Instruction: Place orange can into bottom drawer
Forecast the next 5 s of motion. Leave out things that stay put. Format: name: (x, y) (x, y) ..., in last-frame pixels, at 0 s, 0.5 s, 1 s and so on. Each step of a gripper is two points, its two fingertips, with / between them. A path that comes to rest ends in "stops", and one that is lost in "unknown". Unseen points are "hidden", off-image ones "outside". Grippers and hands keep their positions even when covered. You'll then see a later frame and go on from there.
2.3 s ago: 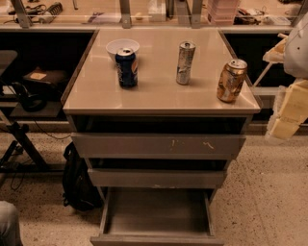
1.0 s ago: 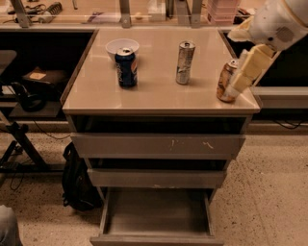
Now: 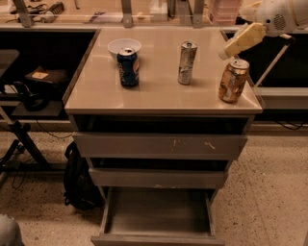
orange can: (233, 81) (232, 81) (232, 81) (232, 81) (232, 81) (232, 81) (232, 81) (231, 81) (231, 81) (248, 89) (266, 96)
robot gripper: (221, 56)/(241, 13) (230, 65)/(251, 31) (233, 74)/(254, 44) (233, 80)/(254, 51) (231, 85)/(253, 55) (223, 93)/(241, 62) (220, 93)/(234, 66) (220, 89)/(230, 69) (220, 84)/(226, 71) (238, 92)/(244, 77) (256, 100)/(263, 84)

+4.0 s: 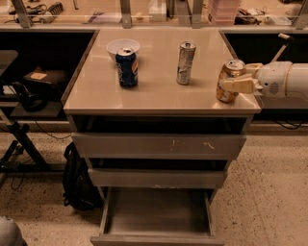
orange can: (231, 81) (248, 89) (266, 96) (288, 117) (297, 146) (288, 179) (262, 210) (243, 221) (240, 220) (233, 212) (226, 205)
robot gripper: (220, 84)/(226, 71) (238, 92)/(244, 77) (256, 100)/(263, 84) (283, 121)/(289, 103) (295, 151)/(301, 131) (285, 184)/(291, 164) (260, 215)/(266, 194) (241, 226)/(247, 206) (237, 226)/(244, 204) (229, 219)/(237, 198) (221, 212)/(230, 193)

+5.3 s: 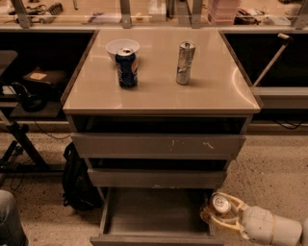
orange can: (216, 208) (191, 206) (185, 207) (190, 207) (201, 202) (196, 203) (192, 204) (189, 206) (186, 209) (184, 210) (182, 212)
robot gripper: (209, 216)/(217, 194) (184, 212)/(191, 193) (177, 212)/(185, 195) (183, 212)/(191, 195) (193, 206)/(202, 191) (188, 208)/(197, 194) (185, 209)/(193, 195) (182, 211)/(190, 197) (179, 214)/(186, 200) (177, 216)/(184, 203) (176, 217)/(183, 204)

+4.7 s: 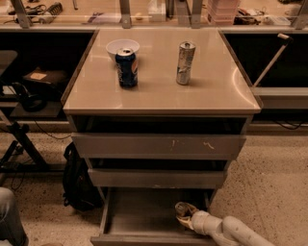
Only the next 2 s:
orange can: (183, 211) (182, 212) (181, 213) (181, 215) (183, 218)
robot gripper: (176, 216)/(183, 203) (176, 218)/(182, 204) (175, 219)/(182, 205) (174, 224)/(184, 204) (173, 233)/(192, 198)

